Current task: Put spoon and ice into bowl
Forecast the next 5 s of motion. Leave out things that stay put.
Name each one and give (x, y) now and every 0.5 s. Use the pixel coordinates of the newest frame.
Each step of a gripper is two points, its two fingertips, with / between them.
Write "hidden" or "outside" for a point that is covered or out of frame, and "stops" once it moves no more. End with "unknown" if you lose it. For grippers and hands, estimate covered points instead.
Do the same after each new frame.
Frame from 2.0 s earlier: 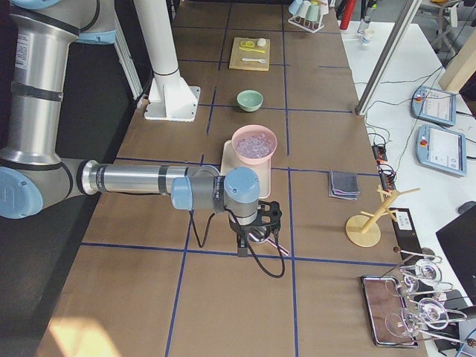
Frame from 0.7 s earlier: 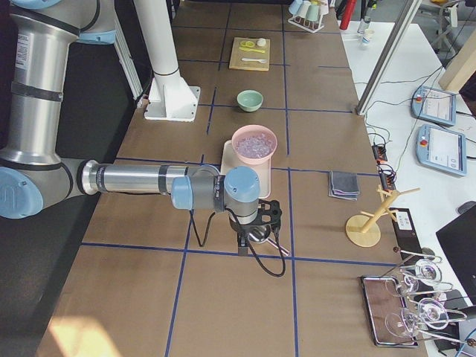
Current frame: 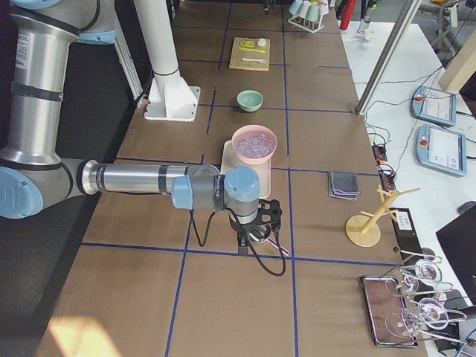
white spoon: (254, 60) (254, 60) (254, 60) (254, 60) (254, 60) (254, 60) (254, 61) (254, 71) (251, 80) (247, 90) (244, 97)
robot's left gripper: (272, 10)/(267, 15) (268, 28)/(265, 34) (262, 45)/(259, 52) (257, 55)/(254, 61) (256, 58)/(254, 63) (255, 60)/(255, 62) (256, 60)/(256, 61) (256, 71)/(255, 72) (253, 84)/(252, 85) (248, 92)/(246, 93) (252, 85)/(246, 91)

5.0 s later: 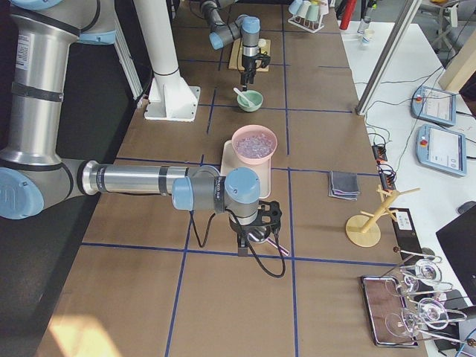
robot's left gripper: (253, 84)/(247, 90) (262, 60)/(255, 68) (268, 29)/(263, 37) (267, 1)/(263, 8) outside stops
robot's right gripper: (243, 225)/(243, 251) (243, 224)/(243, 250) (243, 223)/(243, 249) (244, 222)/(245, 248) (246, 220)/(246, 246) (255, 201)/(259, 224) (262, 161)/(262, 181) (266, 136)/(262, 152) (264, 132)/(258, 145) (259, 139)/(254, 148) (258, 143)/(253, 151)

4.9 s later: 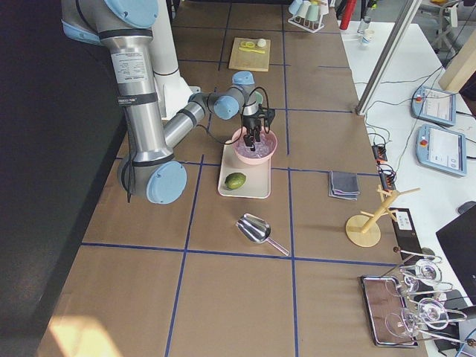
clear ice cube: (254, 149) (254, 149) (255, 140) (257, 125) (258, 114) (255, 110) (253, 105) stops
robot's right gripper: (258, 142)/(253, 151) (257, 146)/(254, 152) (258, 145)/(256, 149) (262, 127)/(260, 131) (260, 108)/(259, 112) (259, 98)/(258, 102) (254, 101)/(253, 104) (252, 101)/(251, 104) (251, 100)/(250, 103) (253, 95)/(247, 104) (255, 88)/(249, 99)

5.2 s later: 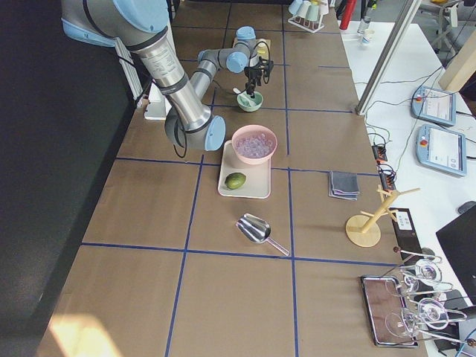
robot's right gripper: (259, 87)/(253, 98) (277, 91)/(274, 103) (297, 109)/(299, 124) (302, 151)/(309, 170) (277, 204)/(280, 227) (262, 220)/(263, 245) (261, 217)/(261, 242) stops

